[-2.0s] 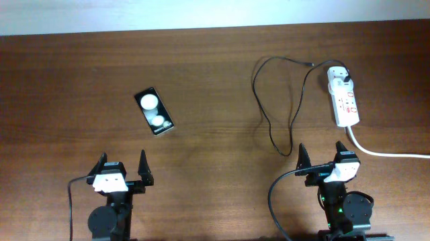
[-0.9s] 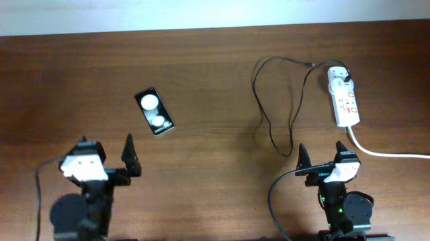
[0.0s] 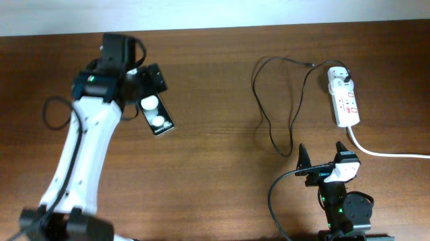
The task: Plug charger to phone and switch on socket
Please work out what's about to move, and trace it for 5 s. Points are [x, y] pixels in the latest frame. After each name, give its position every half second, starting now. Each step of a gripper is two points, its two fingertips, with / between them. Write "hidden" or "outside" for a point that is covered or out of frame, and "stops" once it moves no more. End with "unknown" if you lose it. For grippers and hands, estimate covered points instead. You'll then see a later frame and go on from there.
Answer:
black Galaxy phone: [155, 111] [155, 111] [154, 112] [153, 112] [153, 113] [153, 113] [153, 113] [148, 122] [127, 140] [124, 157] [177, 150]
robot's left gripper: [125, 94]/[158, 80] [134, 103]/[161, 87] [141, 113]/[166, 100] [142, 118]/[167, 105] [140, 117]/[161, 106] [140, 118]/[163, 107] [145, 118]/[163, 109] [145, 119]/[164, 110] [114, 113]/[140, 98] [108, 164]/[136, 149] [168, 155]/[186, 141]

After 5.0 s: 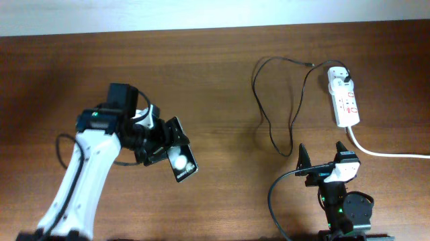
black Galaxy phone: [177, 150] [197, 150] [200, 149] [200, 148] [200, 147] [201, 135] [202, 133] [211, 132] [227, 130] [222, 132] [200, 137]
robot's left gripper: [168, 155]/[186, 141] [191, 154]/[204, 139] [194, 153]/[205, 137] [194, 153]/[205, 137] [195, 152]/[206, 136] [196, 141]/[206, 122] [197, 139]/[205, 119] [197, 140]/[207, 111] [126, 165]/[152, 153] [184, 153]/[181, 127] [200, 137]/[195, 115]
robot's right gripper: [302, 145]/[337, 143] [302, 145]/[337, 143] [302, 145]/[337, 143] [272, 167]/[283, 159] [269, 168]/[277, 158] [236, 154]/[264, 148] [197, 139]/[213, 139] [205, 139]/[205, 138] [241, 135]/[241, 135] [214, 138]/[214, 138] [209, 142]/[209, 142]

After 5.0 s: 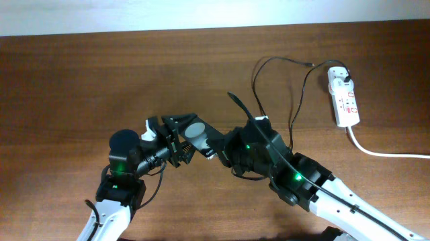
black Galaxy phone: [200, 137] [203, 135] [205, 133] [208, 132] [212, 135] [212, 135] [212, 135] [212, 134] [212, 129] [206, 113] [206, 113]
black charger cable: [291, 96] [291, 96] [291, 96] [291, 96] [291, 96] [293, 102] [297, 114] [303, 120] [321, 123] [299, 149] [298, 150]
robot's left gripper: [200, 137]/[195, 115] [200, 131]/[197, 121] [202, 135]/[201, 134] [210, 127]/[210, 127] [213, 130]/[213, 129] [213, 130]/[213, 129] [213, 130]/[213, 129] [213, 130]/[213, 129] [213, 123]/[213, 122] [209, 108]/[209, 107] [209, 108]/[209, 108]
robot's right gripper: [209, 142]/[209, 142] [207, 140]/[208, 140] [210, 147]/[213, 155] [263, 163]/[287, 187] [280, 50]/[299, 76] [259, 81]/[260, 82] [243, 118]/[272, 120] [276, 96]/[282, 100] [281, 101]/[282, 101] [246, 185]/[246, 185] [248, 179]/[248, 178]

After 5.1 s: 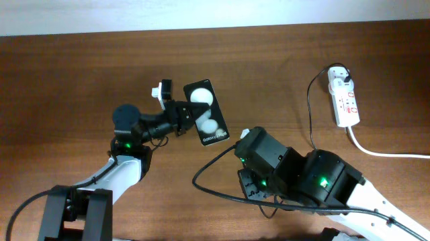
black Galaxy phone: [206, 112] [205, 111] [204, 111] [205, 112] [205, 112] [205, 112] [203, 113] [207, 118] [215, 120] [225, 120] [223, 120]
black charger cable: [298, 151] [294, 149] [293, 149] [293, 149] [292, 150] [292, 150] [289, 149] [288, 150] [293, 152] stops
robot's left gripper: [208, 107]/[208, 106] [207, 104]/[207, 103] [207, 104]/[207, 104] [208, 106]/[208, 106] [208, 106]/[208, 106] [208, 107]/[208, 107] [207, 107]/[207, 107] [211, 113]/[211, 113] [212, 115]/[212, 115] [230, 98]/[230, 98] [219, 115]/[221, 114]
robot's right gripper: [247, 178]/[247, 178] [228, 173]/[228, 172] [229, 171]/[230, 171] [229, 172]/[229, 172] [228, 172]/[228, 172] [227, 173]/[227, 173] [221, 171]/[222, 170] [216, 167]/[217, 166] [211, 165]/[230, 159] [261, 169]/[296, 158] [261, 171]/[300, 158]

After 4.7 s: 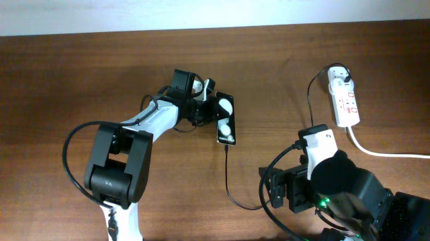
robot's left gripper: [229, 113]/[229, 113] [211, 116]/[225, 112] [156, 110]/[189, 105] [110, 121]/[152, 113] outside/[110, 236] outside/[110, 236] outside/[110, 236] outside/[110, 237] outside/[107, 240] outside/[87, 231] [99, 159]/[131, 148]
robot's right gripper: [261, 170]/[299, 158] [262, 172]/[301, 160] [283, 151]/[293, 150] [360, 110]/[360, 110] [352, 93]/[352, 93] [351, 93]/[351, 94] [355, 94]/[356, 94] [349, 94]/[350, 94] [357, 100]/[357, 100] outside [406, 74]/[416, 80]

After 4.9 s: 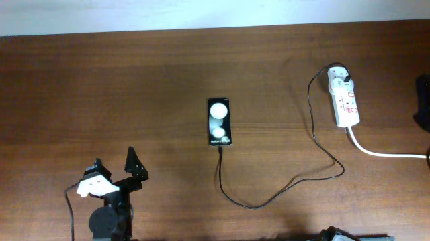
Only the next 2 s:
robot's right gripper: [421, 76]/[421, 76] [380, 68]/[415, 88] [317, 132]/[358, 125] [305, 145]/[340, 142] [306, 145]/[340, 143]

